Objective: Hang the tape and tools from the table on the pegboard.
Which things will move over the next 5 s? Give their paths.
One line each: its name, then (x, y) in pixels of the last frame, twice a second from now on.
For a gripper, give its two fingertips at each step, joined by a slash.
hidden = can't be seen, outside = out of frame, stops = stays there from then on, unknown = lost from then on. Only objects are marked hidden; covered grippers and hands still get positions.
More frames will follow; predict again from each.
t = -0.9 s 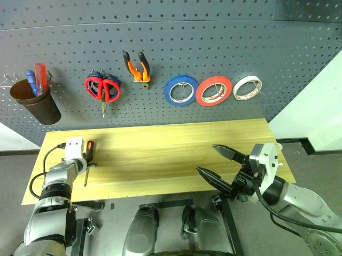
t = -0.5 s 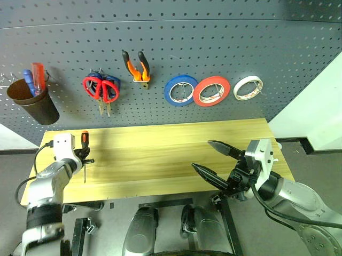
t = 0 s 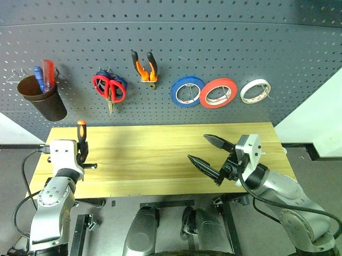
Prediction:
black and orange screwdriver: (82, 142) (54, 79) (27, 15) (71, 26) (85, 37) (88, 62) (91, 80) (92, 86) (85, 90) (78, 95) (73, 97)
left gripper: (79, 142)/(87, 141) (49, 75)/(58, 74) (19, 9)/(30, 7) (66, 26)/(75, 26) (79, 39)/(89, 40) (66, 33)/(91, 39) (63, 29)/(100, 41) (86, 72)/(117, 84) (105, 106)/(130, 117) (124, 141)/(143, 150) (133, 155)/(149, 163)
right gripper: (188, 155)/(203, 135) (185, 148)/(201, 127) (183, 141)/(198, 119) (183, 144)/(200, 124) (184, 146)/(201, 125) (184, 145)/(201, 125) (184, 142)/(201, 122) (189, 139)/(205, 121) (199, 147)/(216, 134) (208, 156)/(227, 147) (211, 159)/(230, 152)

